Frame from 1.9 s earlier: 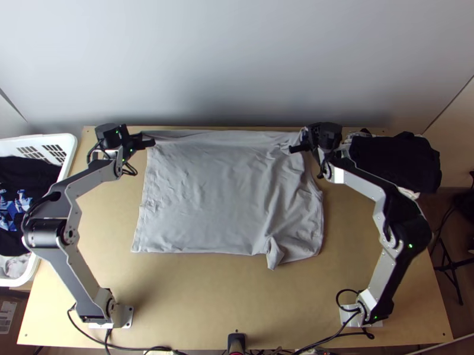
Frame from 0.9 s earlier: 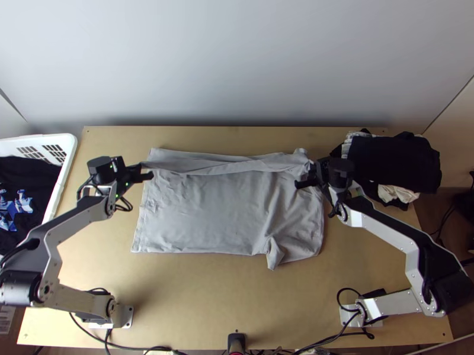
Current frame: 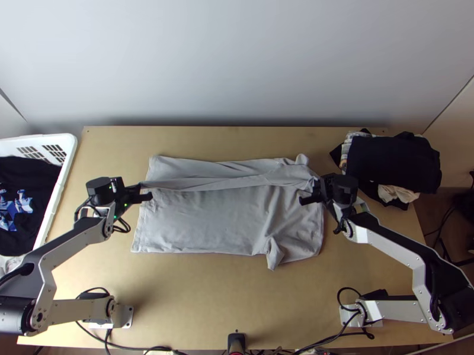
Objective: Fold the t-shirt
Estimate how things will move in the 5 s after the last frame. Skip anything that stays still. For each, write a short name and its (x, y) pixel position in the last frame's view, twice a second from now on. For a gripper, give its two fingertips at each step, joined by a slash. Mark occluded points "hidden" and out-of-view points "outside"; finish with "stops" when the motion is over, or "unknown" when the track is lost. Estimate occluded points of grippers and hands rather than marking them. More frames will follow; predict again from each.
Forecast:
light grey t-shirt: (232, 209) (232, 209) (232, 209) (232, 209) (232, 209) (232, 208) (233, 208) (233, 208) (233, 207) (233, 200) (233, 193)
robot's left gripper: (139, 185)/(139, 185) (138, 194)/(139, 194) (125, 208)/(147, 207) (126, 234)/(148, 234) (130, 244)/(143, 244) (137, 240)/(137, 240) (137, 226)/(137, 226) (137, 225)/(137, 225) (135, 222)/(135, 222) (134, 215)/(134, 215) (132, 201)/(132, 201)
robot's right gripper: (315, 180)/(315, 180) (313, 185)/(317, 184) (309, 192)/(335, 185) (306, 207)/(331, 198) (307, 217)/(332, 207) (299, 231)/(322, 218) (287, 267)/(304, 246) (274, 269)/(288, 247) (275, 259)/(276, 257) (282, 231)/(282, 231) (289, 207)/(289, 207)

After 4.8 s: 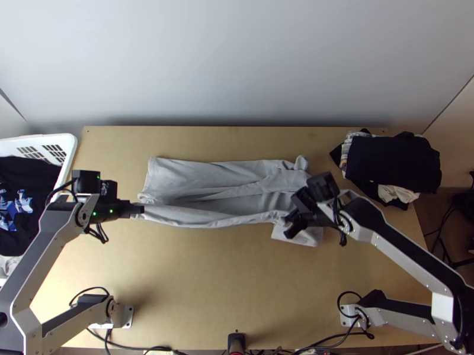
light grey t-shirt: (233, 196) (233, 189) (233, 184) (233, 181) (233, 181) (233, 181) (233, 181) (233, 181) (233, 181) (233, 181) (238, 179)
robot's left gripper: (132, 208)/(132, 208) (134, 187)/(134, 187) (138, 169)/(138, 169) (142, 162)/(142, 162) (143, 158)/(146, 158) (131, 158)/(153, 158) (128, 178)/(150, 177) (131, 182)/(152, 182) (140, 183)/(158, 184) (149, 187)/(156, 187) (155, 172)/(156, 172)
robot's right gripper: (286, 217)/(286, 217) (289, 191)/(289, 190) (287, 167)/(288, 167) (288, 162)/(289, 161) (286, 164)/(290, 162) (282, 157)/(303, 147) (269, 175)/(289, 162) (262, 188)/(282, 174) (260, 193)/(280, 179) (261, 195)/(280, 181) (263, 197)/(282, 184)

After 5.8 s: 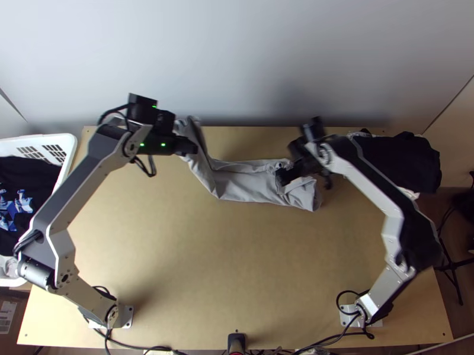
light grey t-shirt: (247, 175) (264, 172) (273, 178) stops
robot's left gripper: (193, 147)/(194, 147) (244, 149)/(245, 150) (278, 163)/(279, 163) (296, 179)/(297, 179) (292, 175)/(309, 183) (241, 154)/(261, 160) (219, 169)/(240, 176) (222, 174)/(241, 182) (215, 168)/(235, 177) (199, 172)/(219, 180) (195, 173)/(216, 181)
robot's right gripper: (276, 180)/(297, 170) (310, 173)/(336, 166) (323, 179)/(350, 175) (328, 184)/(354, 180) (323, 189)/(348, 185) (288, 174)/(311, 167) (282, 193)/(303, 187) (305, 208)/(328, 204) (290, 206)/(309, 188) (270, 205)/(283, 182) (268, 210)/(277, 186)

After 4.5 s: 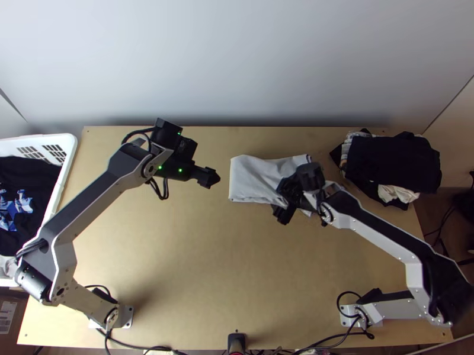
light grey t-shirt: (273, 181) (273, 180) (273, 180) (273, 179) (281, 175) (318, 153) (387, 124) (411, 132) (428, 140) (418, 148) (407, 155)
robot's left gripper: (199, 172)/(219, 180) (195, 173)/(216, 181) (193, 173)/(214, 180) (192, 172)/(213, 179) (183, 172)/(204, 179) (168, 178)/(190, 183) (155, 190)/(177, 193) (147, 198)/(169, 200) (129, 203)/(152, 205) (125, 207)/(147, 209) (125, 208)/(148, 209)
robot's right gripper: (270, 205)/(283, 182) (268, 210)/(277, 186) (266, 202)/(276, 179) (270, 187)/(272, 185) (279, 173)/(281, 171) (327, 129)/(330, 128) (422, 93)/(426, 93) outside (427, 120)/(430, 120) (394, 141)/(401, 142) (388, 148)/(413, 153)

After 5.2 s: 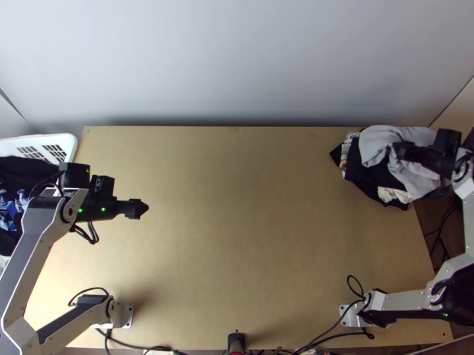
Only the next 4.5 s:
robot's left gripper: (126, 208)/(148, 209) (124, 210)/(147, 211) (118, 215)/(142, 215) (114, 215)/(138, 216) (102, 197)/(129, 201) (97, 203)/(125, 208) (84, 217)/(115, 218) (88, 219)/(117, 217) (93, 221)/(120, 219) (94, 222)/(121, 220)
robot's right gripper: (390, 143)/(415, 148) (386, 128)/(409, 134) (367, 159)/(388, 163) (377, 153)/(400, 157) (383, 122)/(410, 125) (340, 164)/(369, 159) (340, 200)/(371, 196) (345, 215)/(377, 213) (344, 217)/(373, 217) (344, 218)/(373, 218)

